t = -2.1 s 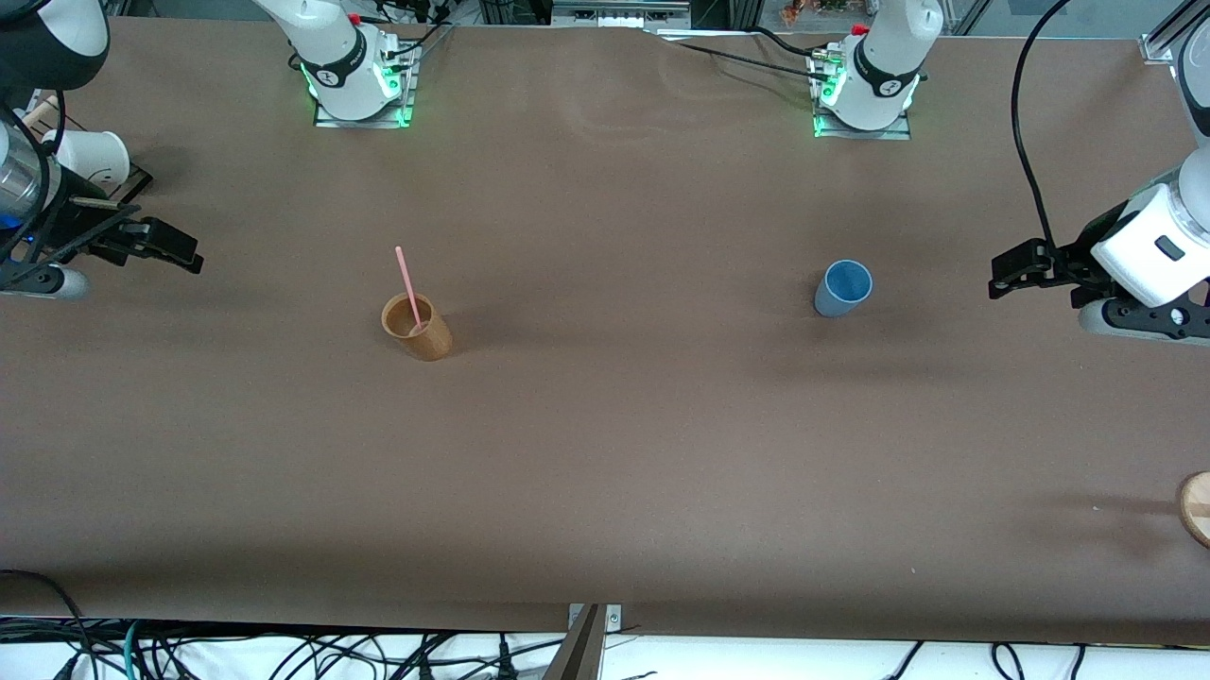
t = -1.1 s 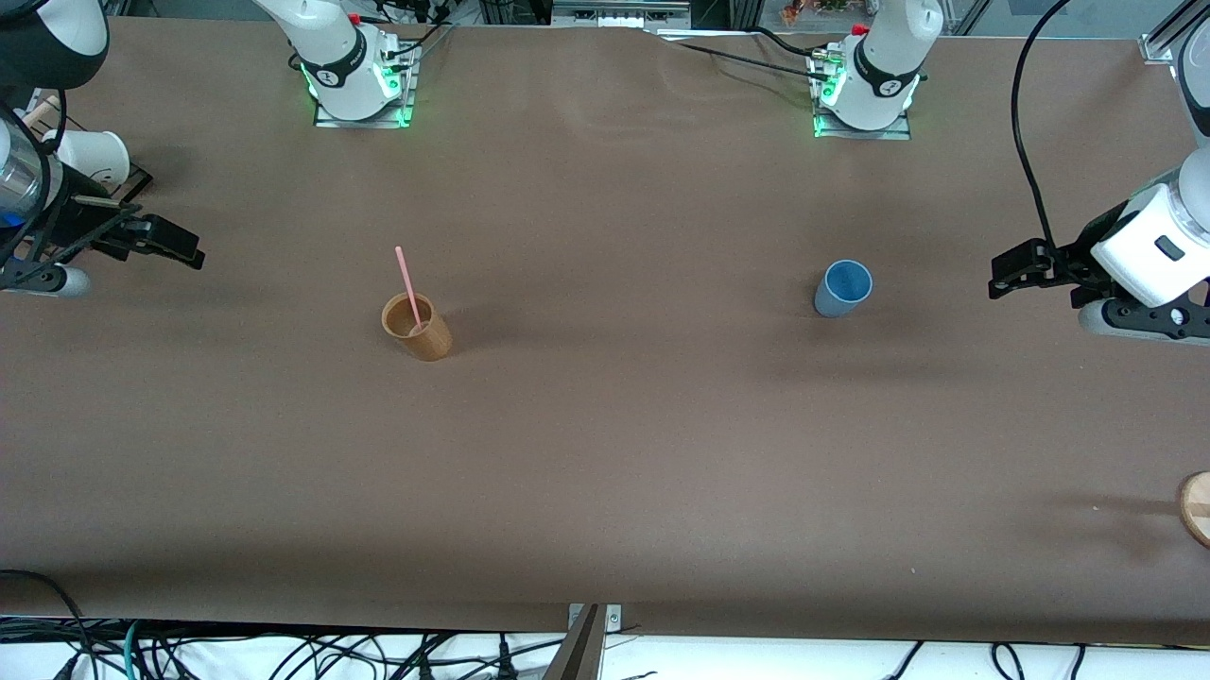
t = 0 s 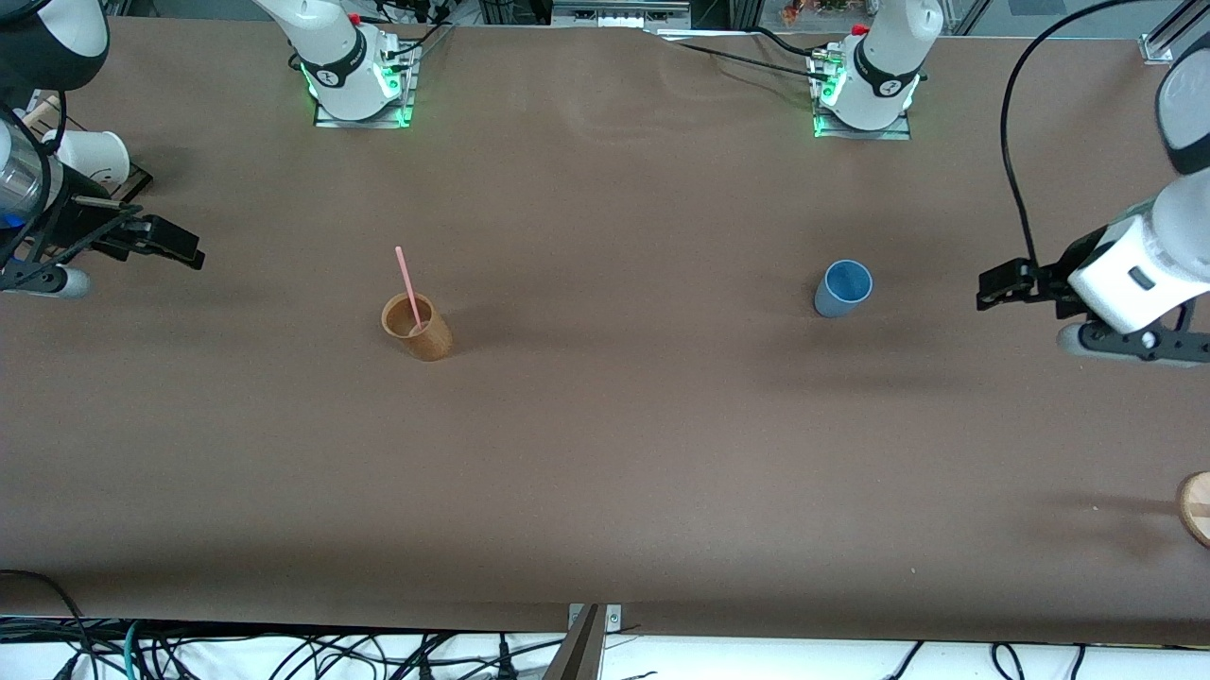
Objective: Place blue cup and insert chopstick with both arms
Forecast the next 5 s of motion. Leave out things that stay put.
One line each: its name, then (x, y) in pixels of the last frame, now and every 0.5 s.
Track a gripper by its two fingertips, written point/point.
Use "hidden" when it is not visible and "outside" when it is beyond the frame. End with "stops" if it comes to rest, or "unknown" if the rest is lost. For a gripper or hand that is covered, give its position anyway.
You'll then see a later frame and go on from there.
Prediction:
blue cup: (843, 289) (843, 289) (843, 289) (843, 289) (843, 289) (843, 289) (844, 290) (845, 292) (818, 300) (732, 309) (658, 312)
robot's left gripper: (980, 303)/(1052, 311) (925, 336)/(987, 343) (889, 323)/(946, 332) (885, 289)/(939, 298) (865, 282)/(918, 289) (853, 282)/(905, 288) (848, 287)/(897, 292) (860, 292)/(873, 293) (853, 301)/(856, 302) (758, 308)/(761, 308) (639, 307)/(642, 307)

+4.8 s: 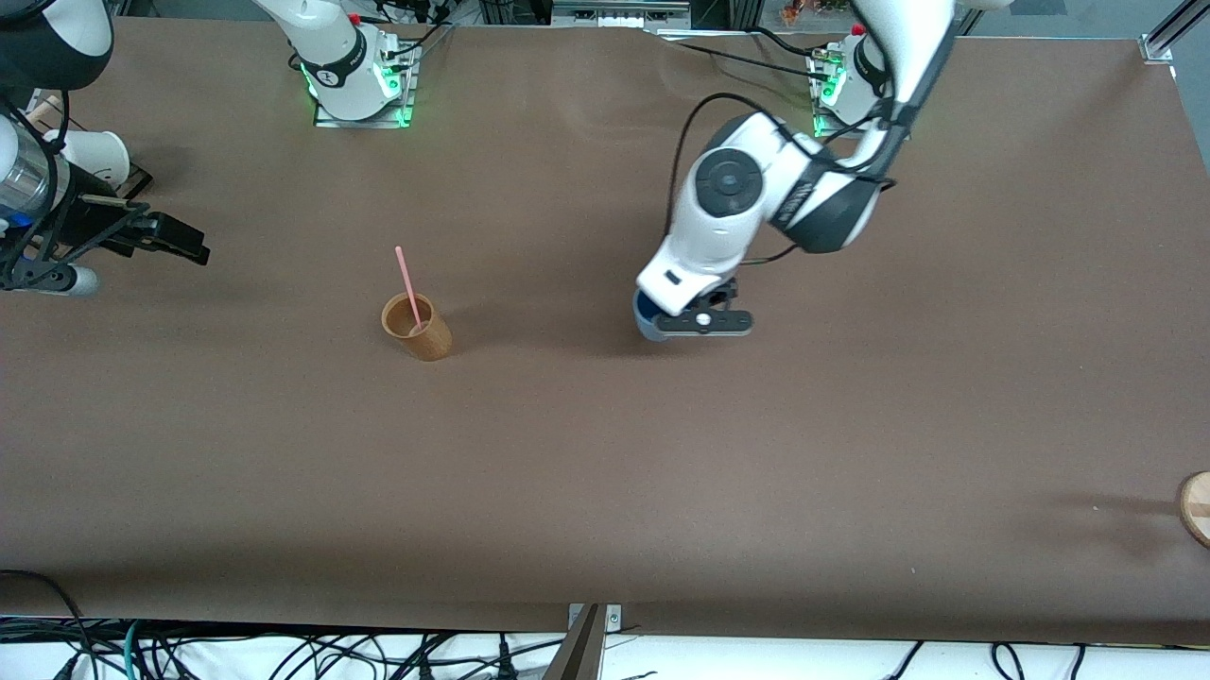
blue cup: (658, 312) hidden hidden hidden (575, 319) stops
pink chopstick: (412, 297) (412, 297) (412, 297) (412, 297) (412, 297) (412, 297) (412, 297) (409, 297) (405, 274) (461, 265) (532, 262)
robot's left gripper: (678, 308)/(681, 308) (612, 309)/(615, 309) (595, 316)/(598, 316) (586, 323)/(604, 322) (598, 336)/(654, 335) (694, 359)/(758, 355) (873, 331)/(947, 337) (1025, 287)/(1104, 292) (1024, 252)/(1100, 256) stops
robot's right gripper: (135, 250)/(203, 257) (135, 250)/(203, 257) (135, 250)/(203, 257) (135, 250)/(203, 257) (189, 258)/(256, 261) (332, 272)/(389, 273) (379, 282)/(424, 281) (401, 282)/(406, 282) (392, 257)/(397, 257) (451, 220)/(455, 220) (546, 232)/(550, 233)

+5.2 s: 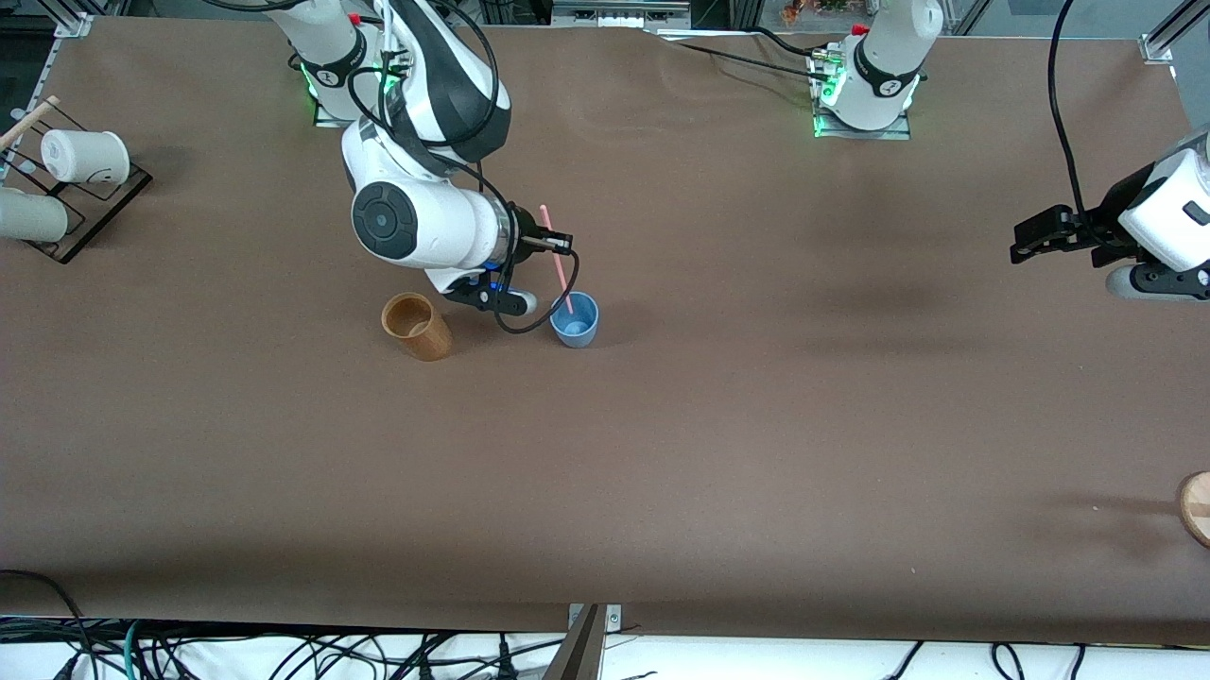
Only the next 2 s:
pink chopstick: (558, 261) (567, 289) stops
robot's right gripper: (553, 239)/(558, 240) (537, 257)/(565, 262) (431, 287)/(492, 291) (240, 287)/(307, 285) (168, 265)/(237, 262)

